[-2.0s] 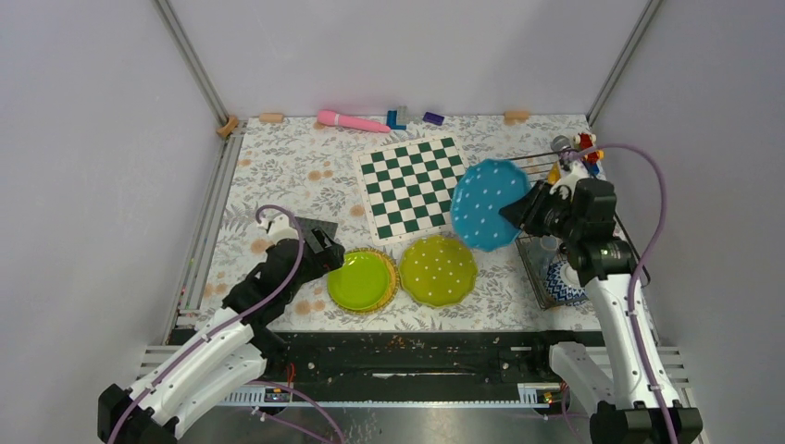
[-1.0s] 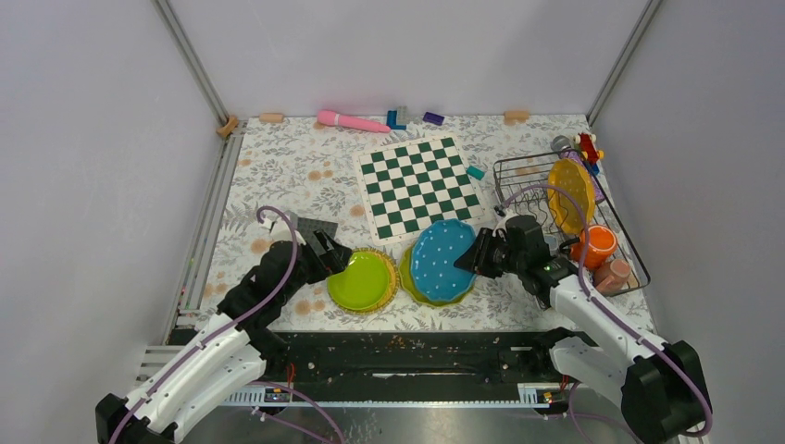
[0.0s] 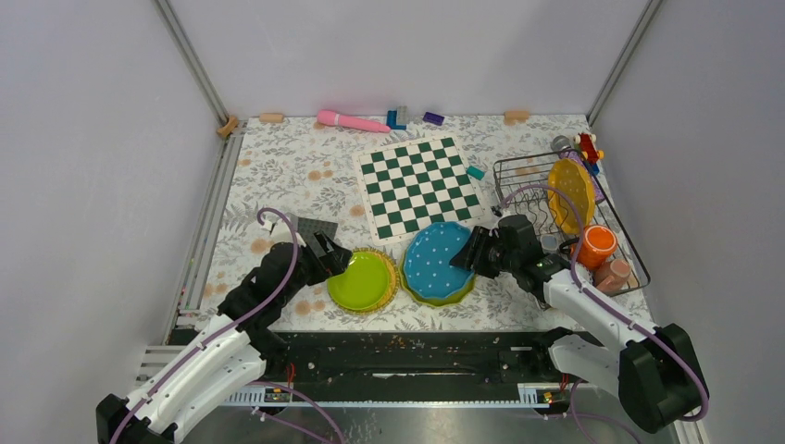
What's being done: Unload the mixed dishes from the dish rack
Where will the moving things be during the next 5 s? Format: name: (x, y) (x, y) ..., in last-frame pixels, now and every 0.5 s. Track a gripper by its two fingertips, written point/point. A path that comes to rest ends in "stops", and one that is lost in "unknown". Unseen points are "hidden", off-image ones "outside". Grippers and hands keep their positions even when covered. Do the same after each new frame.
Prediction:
robot's right gripper: (450, 261)/(463, 265) (451, 262)/(468, 268) (451, 264)/(469, 270) (454, 267)/(473, 273) (461, 266)/(480, 272) (460, 266)/(479, 271) (470, 271)/(472, 271) (467, 270)/(473, 272) (464, 230)/(490, 233) (518, 152)/(565, 137) (556, 172)/(595, 160)

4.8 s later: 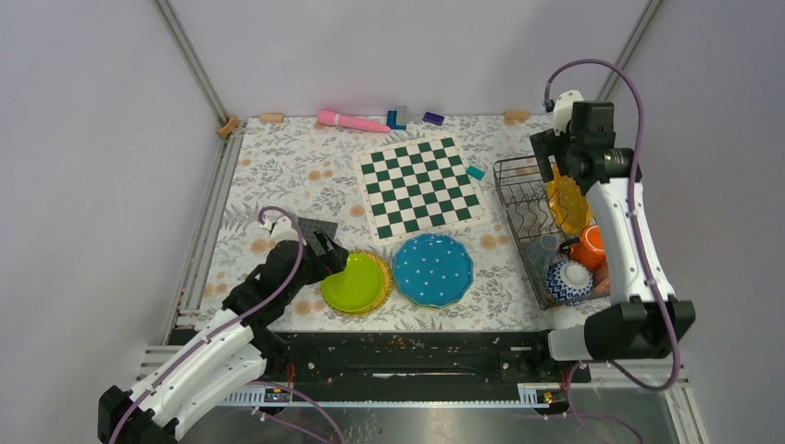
yellow-orange dotted plate: (570, 196) (570, 196) (570, 196) (569, 197) (571, 197) (577, 182) (557, 155) (487, 190) (432, 257) stops
robot's left gripper: (316, 262)/(346, 251) (317, 263)/(347, 252) (317, 264)/(347, 253) (315, 264)/(345, 253) (314, 265)/(345, 254) (314, 264)/(345, 253) (315, 262)/(345, 251) (324, 260)/(351, 251) (339, 264)/(364, 257) stops
robot's right gripper: (551, 167)/(591, 153) (562, 188)/(596, 178) (568, 194)/(591, 188) (576, 189)/(585, 186) (579, 190)/(588, 187) (590, 177)/(600, 174) (582, 154)/(593, 154) (485, 191)/(490, 193) (453, 254)/(459, 256) stops

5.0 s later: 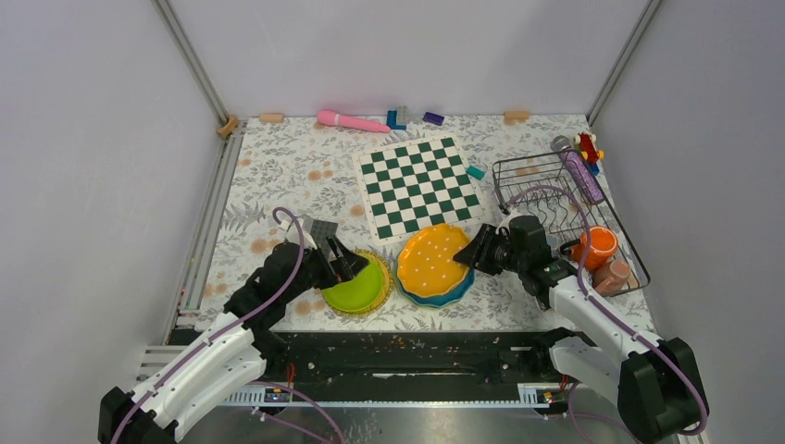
robot's left gripper: (342, 268)/(367, 260) (342, 268)/(366, 260) (339, 269)/(364, 261) (336, 270)/(362, 262) (335, 270)/(361, 261) (332, 267)/(359, 259) (314, 233)/(344, 222) (309, 236)/(340, 225) (309, 236)/(341, 225) (312, 236)/(344, 226) (318, 237)/(349, 228)
robot's right gripper: (454, 256)/(463, 260) (455, 257)/(468, 262) (457, 259)/(472, 264) (460, 255)/(476, 260) (458, 259)/(474, 264) (459, 243)/(485, 248) (519, 211)/(558, 218) (544, 224)/(582, 240) (534, 236)/(567, 251) (531, 243)/(557, 257) (538, 240)/(559, 253)

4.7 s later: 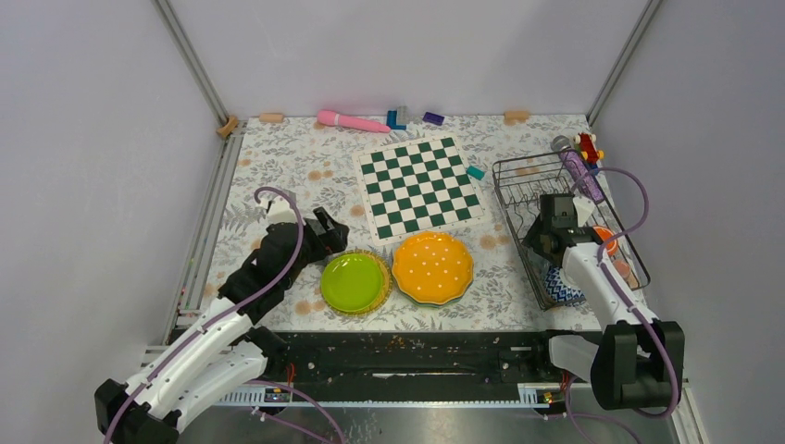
grey-blue mug: (545, 250) (521, 238) (498, 225) (456, 220) (415, 222) (399, 223) (395, 221) (391, 229) (372, 232) (348, 230) hidden
robot's left gripper: (314, 237)/(345, 227) (325, 237)/(355, 229) (349, 234)/(375, 231) (384, 246)/(401, 244) (394, 245)/(406, 245) (397, 243)/(402, 244) (401, 242)/(401, 242) (392, 250)/(393, 251) (369, 250)/(371, 250) (343, 250)/(346, 249) (348, 236)/(351, 235)
robot's right gripper: (534, 244)/(555, 256) (544, 227)/(565, 241) (526, 215)/(542, 226) (449, 220)/(456, 228) (414, 219)/(416, 229) (403, 219)/(401, 230) (402, 215)/(396, 227) (420, 216)/(416, 231) (458, 228)/(467, 240) (468, 240)/(490, 250) (476, 245)/(506, 253)

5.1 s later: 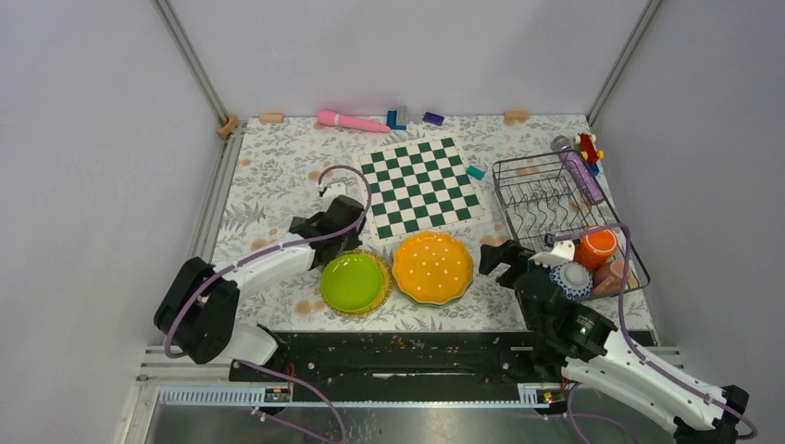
robot's left gripper: (349, 236)/(352, 236) (349, 239)/(352, 239) (340, 239)/(365, 236) (330, 233)/(363, 226) (319, 236)/(352, 228) stops
robot's right gripper: (483, 245)/(515, 255) (498, 248)/(532, 259) (505, 248)/(540, 260) (512, 240)/(548, 252) (545, 220)/(582, 238) (577, 227)/(608, 251) (591, 219)/(618, 247) (588, 224)/(614, 251) stops

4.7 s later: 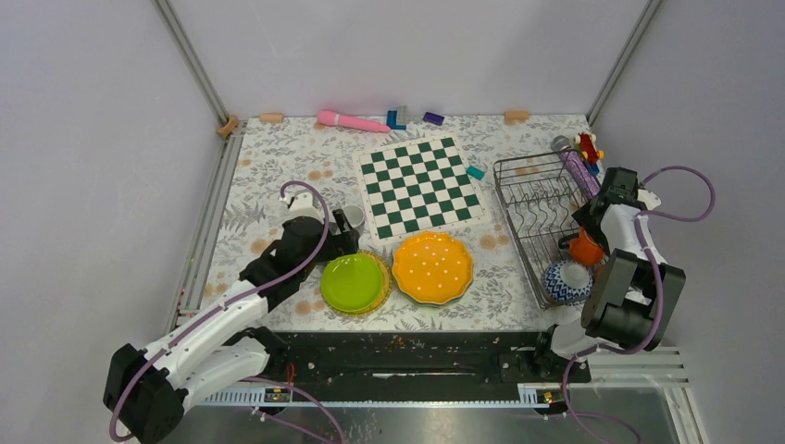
orange mug: (590, 245) (592, 236) (594, 223) (543, 205) (491, 208) (452, 223) (445, 226) (443, 228) (426, 232) (405, 236) (341, 238)
robot's left gripper: (324, 239)/(356, 232) (323, 237)/(356, 231) (326, 238)/(358, 232) (348, 239)/(373, 237) (406, 255)/(415, 258) (436, 252)/(440, 255) (447, 253)/(446, 253) (445, 257)/(445, 257) (434, 270)/(435, 271) (411, 262)/(413, 263) (353, 262)/(356, 262)
robot's right gripper: (586, 228)/(610, 253) (589, 227)/(613, 254) (594, 203)/(618, 232) (563, 181)/(581, 204) (482, 202)/(496, 205) (452, 224)/(461, 215) (447, 225)/(454, 214) (441, 234)/(452, 221) (438, 249)/(448, 235) (453, 241)/(468, 236) (465, 241)/(485, 237)

